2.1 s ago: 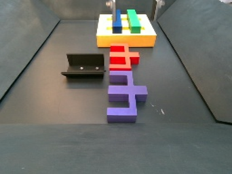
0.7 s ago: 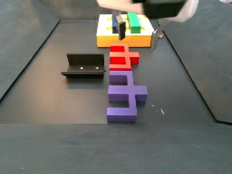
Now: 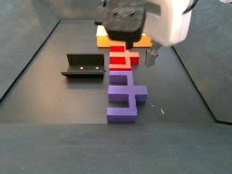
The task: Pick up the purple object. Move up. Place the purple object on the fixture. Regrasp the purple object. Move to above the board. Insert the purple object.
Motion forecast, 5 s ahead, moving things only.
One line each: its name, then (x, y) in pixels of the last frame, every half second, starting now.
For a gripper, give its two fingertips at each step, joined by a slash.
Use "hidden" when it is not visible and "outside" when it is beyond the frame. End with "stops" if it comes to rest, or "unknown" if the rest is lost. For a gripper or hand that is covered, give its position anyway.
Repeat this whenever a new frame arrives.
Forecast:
purple three-pronged block: (125, 96) (125, 96) (125, 96) (125, 96) (125, 96) (126, 96) (127, 97) (127, 97) (127, 87) (118, 80) (109, 74)
gripper: (129, 49)/(148, 64) (134, 61)/(144, 79) (137, 73)/(144, 94) (139, 79)/(142, 100) (139, 83)/(141, 104) (140, 89)/(141, 99) (140, 90)/(141, 100) (142, 91)/(143, 100) (140, 84)/(142, 93) (137, 75)/(138, 85) (122, 66)/(126, 74)

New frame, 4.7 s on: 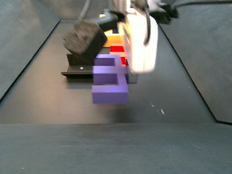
purple three-pronged block: (113, 77) (107, 73) (100, 65) (94, 59) (91, 58) (95, 56) (95, 50) (92, 44) (87, 39) (85, 43) (84, 49)
gripper: (129, 72)/(132, 80) (120, 64)/(124, 72) (111, 55)/(118, 63) (102, 48)/(111, 54) (99, 47)/(109, 53) (100, 42)/(111, 46) (95, 37)/(107, 39) (88, 30)/(100, 31) (81, 24)/(93, 25) (79, 34)/(91, 34) (74, 41)/(86, 39)

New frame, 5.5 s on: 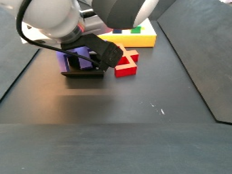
gripper: (74, 41)/(85, 39) (72, 41)/(84, 40) (72, 43)/(84, 42) (66, 43)/(93, 42) (61, 31)/(89, 30) (57, 17)/(85, 14) (57, 11)/(85, 6) (58, 6)/(85, 0) (59, 2)/outside (61, 4)/(90, 1) (62, 12)/(91, 10)

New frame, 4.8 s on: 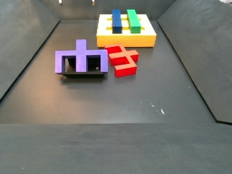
purple three-pronged block: (82, 59) (82, 59) (82, 59) (82, 59) (82, 59) (81, 59) (80, 59) (79, 59) (79, 58) (74, 41) hidden
gripper: (62, 4)/(91, 2) (62, 20)/(91, 18) (65, 40)/(90, 37) (71, 48)/(95, 44) (68, 48)/(93, 45) (67, 48)/(93, 46) (74, 48)/(86, 47) (73, 48)/(85, 48) (73, 48)/(85, 47) (69, 39)/(82, 39) outside

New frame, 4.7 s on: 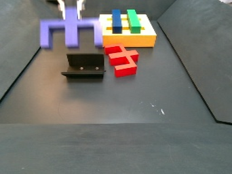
gripper: (65, 17)/(78, 17) outside outside outside outside outside outside outside outside outside outside

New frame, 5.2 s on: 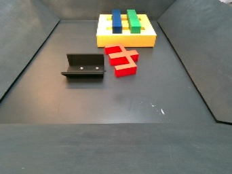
purple three-pronged block: hidden hidden (122, 0) (122, 0) (123, 1) (124, 3) (125, 4) (125, 4) (125, 4) (125, 3) (125, 5)

